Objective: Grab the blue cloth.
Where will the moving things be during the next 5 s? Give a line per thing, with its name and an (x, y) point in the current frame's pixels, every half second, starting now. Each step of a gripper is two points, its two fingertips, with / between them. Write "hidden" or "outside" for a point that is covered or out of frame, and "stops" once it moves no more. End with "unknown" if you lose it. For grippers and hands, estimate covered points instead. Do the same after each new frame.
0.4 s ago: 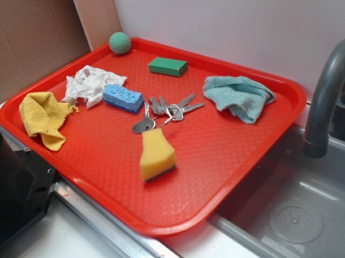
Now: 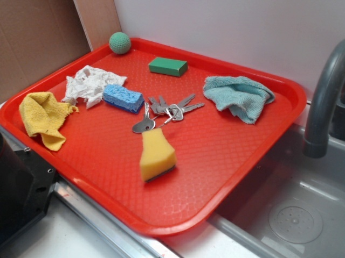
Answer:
light blue cloth: (239, 97) (239, 97) (239, 97) (239, 97) (239, 97) (239, 97) (239, 97) (239, 98) (241, 99) (243, 99) (219, 102)
robot's right gripper: outside (119, 11)/(128, 26) (221, 56)/(216, 81) (233, 99)/(226, 130) (229, 110)/(225, 141) (227, 107)/(226, 138) (222, 84)/(223, 114) (230, 70)/(233, 99) (245, 85)/(249, 112) (245, 94)/(249, 108) (235, 102)/(238, 110)

